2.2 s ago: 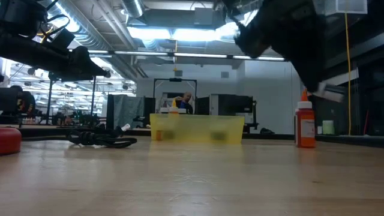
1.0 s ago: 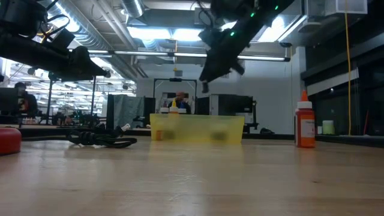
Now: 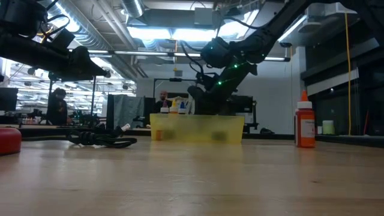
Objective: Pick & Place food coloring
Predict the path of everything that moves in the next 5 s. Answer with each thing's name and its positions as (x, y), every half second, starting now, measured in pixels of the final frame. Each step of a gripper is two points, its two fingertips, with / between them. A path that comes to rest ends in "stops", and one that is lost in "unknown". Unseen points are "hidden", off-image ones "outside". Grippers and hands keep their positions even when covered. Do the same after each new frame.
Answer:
robot's right gripper: (196, 120)/(198, 120) (198, 124)/(201, 124) (198, 126)/(202, 126) (199, 127)/(203, 127) (198, 127)/(203, 127) (197, 124)/(202, 125) (204, 90)/(209, 91) (261, 60)/(253, 70) outside/(373, 68) outside outside

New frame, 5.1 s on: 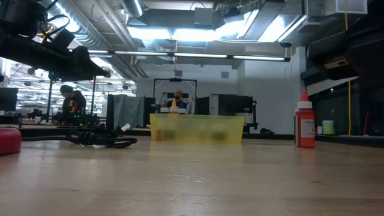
small white-labeled vial: hidden hidden (356, 100) (278, 93) (212, 93) (200, 116) (198, 130) stops
robot's right gripper: outside outside (369, 92)/(353, 94) (250, 91)/(248, 91) (211, 85)/(211, 85) (199, 113)/(199, 113) (196, 126)/(196, 126) (196, 127)/(196, 126) (195, 127)/(196, 126) (196, 126)/(196, 125) (203, 95)/(205, 95)

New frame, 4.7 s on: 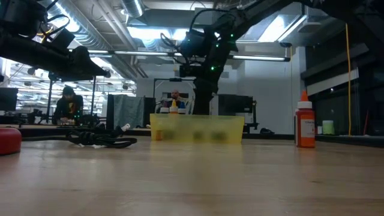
red food coloring bottle: (301, 124) (301, 124) (301, 124) (301, 124) (301, 124) (295, 119) (274, 106) (240, 96) (223, 111) (220, 122) (219, 122)
robot's right gripper: (194, 115)/(194, 114) (217, 82)/(221, 83) (264, 87)/(275, 86) (288, 113)/(301, 110) (295, 118)/(306, 116) (300, 117)/(306, 116) (275, 99)/(281, 99) (240, 87)/(244, 87) (221, 100)/(225, 100) (216, 115)/(220, 115) (216, 110)/(224, 109)

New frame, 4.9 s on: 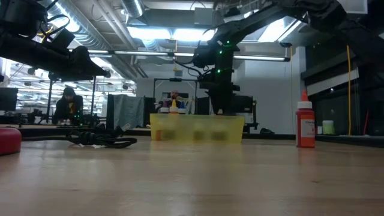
orange food coloring bottle: (305, 121) (305, 121) (305, 121) (305, 121) (305, 121) (305, 121) (296, 109) (256, 87) (219, 91) (208, 113) (208, 121)
robot's right gripper: (216, 114)/(224, 114) (216, 88)/(228, 90) (247, 86)/(262, 89) (280, 99)/(295, 100) (300, 108)/(314, 108) (297, 108)/(306, 109) (295, 102)/(301, 103) (258, 72)/(263, 74) (216, 79)/(219, 80) (208, 106)/(210, 106) (206, 112)/(208, 111)

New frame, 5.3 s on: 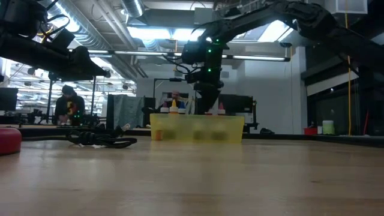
robot's right gripper: (207, 112)/(210, 110) (205, 92)/(210, 90) (209, 60)/(219, 61) (234, 57)/(247, 63) (267, 85)/(282, 89) (284, 100)/(301, 110) (289, 76)/(304, 89) (303, 44)/(313, 61) (308, 37)/(317, 55) stops

